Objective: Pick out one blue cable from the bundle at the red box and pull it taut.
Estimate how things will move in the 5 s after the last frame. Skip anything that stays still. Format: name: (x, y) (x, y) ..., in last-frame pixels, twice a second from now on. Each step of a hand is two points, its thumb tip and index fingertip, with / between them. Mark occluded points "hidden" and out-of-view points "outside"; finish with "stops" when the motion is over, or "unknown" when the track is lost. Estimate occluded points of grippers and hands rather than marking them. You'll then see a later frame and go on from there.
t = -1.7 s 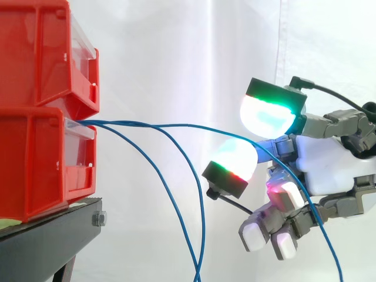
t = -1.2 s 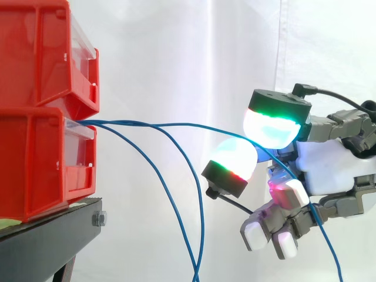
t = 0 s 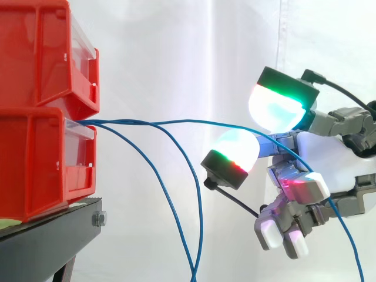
blue cable: (245, 128) (246, 128) (248, 128) (248, 126) (248, 123) (247, 121) (242, 120) (235, 119) (234, 118) (230, 115) (232, 111)
five-fingered robot hand: (267, 122)/(243, 140) (267, 124)/(245, 139) (266, 127)/(247, 139) (267, 127)/(248, 137) (268, 126)/(249, 134) (272, 121)/(251, 133) (274, 117)/(252, 132) (274, 121)/(254, 131) (276, 122)/(256, 131) (279, 122)/(258, 129) (279, 119)/(258, 126)

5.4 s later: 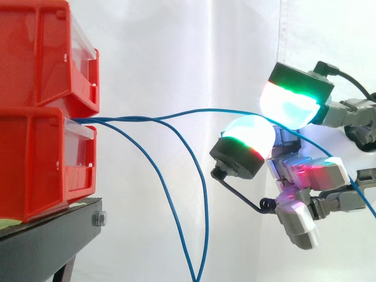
blue cable: (236, 112) (236, 112) (229, 103) (230, 99) (228, 103) (227, 107) (226, 109) (225, 111) (223, 116) (222, 122) (222, 127)
five-fingered robot hand: (278, 118)/(258, 125) (282, 109)/(257, 125) (284, 100)/(258, 113) (285, 97)/(262, 108) (288, 104)/(266, 114) (291, 110)/(269, 119) (299, 114)/(276, 122) (309, 118)/(286, 125) (314, 126)/(291, 133) (317, 134)/(293, 141) (318, 138)/(295, 146)

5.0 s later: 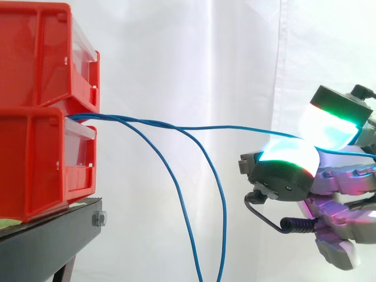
blue cable: (222, 127) (222, 129) (223, 129) (222, 129) (221, 129) (222, 130) (225, 129) (228, 129) (233, 125) (239, 121) (244, 118)
five-fingered robot hand: (318, 138)/(295, 146) (320, 139)/(296, 149) (321, 140)/(297, 149) (318, 143)/(295, 150) (312, 146)/(291, 151) (309, 144)/(292, 151) (305, 138)/(295, 150) (301, 133)/(297, 149) (299, 128)/(293, 143) (296, 123)/(289, 136) (294, 118)/(286, 129)

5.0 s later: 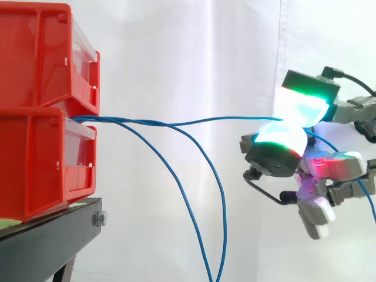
blue cable: (244, 118) (249, 124) (254, 130) (254, 132) (248, 143) (248, 149) (248, 152) (257, 154) (246, 148) (241, 144) (238, 142)
five-fingered robot hand: (294, 118)/(286, 129) (287, 123)/(279, 136) (281, 129)/(272, 143) (281, 132)/(270, 145) (287, 147)/(273, 160) (288, 153)/(272, 165) (287, 153)/(271, 167) (290, 154)/(274, 167) (303, 153)/(286, 165) (307, 153)/(289, 164) (309, 152)/(291, 163)

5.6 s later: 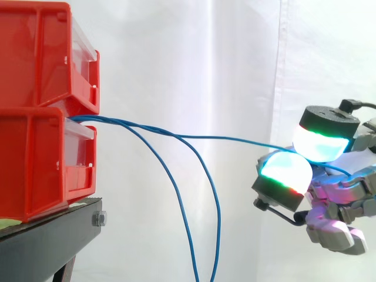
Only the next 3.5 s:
blue cable: (235, 139) (245, 138) (255, 137) (258, 137) stops
five-fingered robot hand: (312, 152)/(293, 162) (310, 149)/(290, 158) (309, 147)/(288, 155) stops

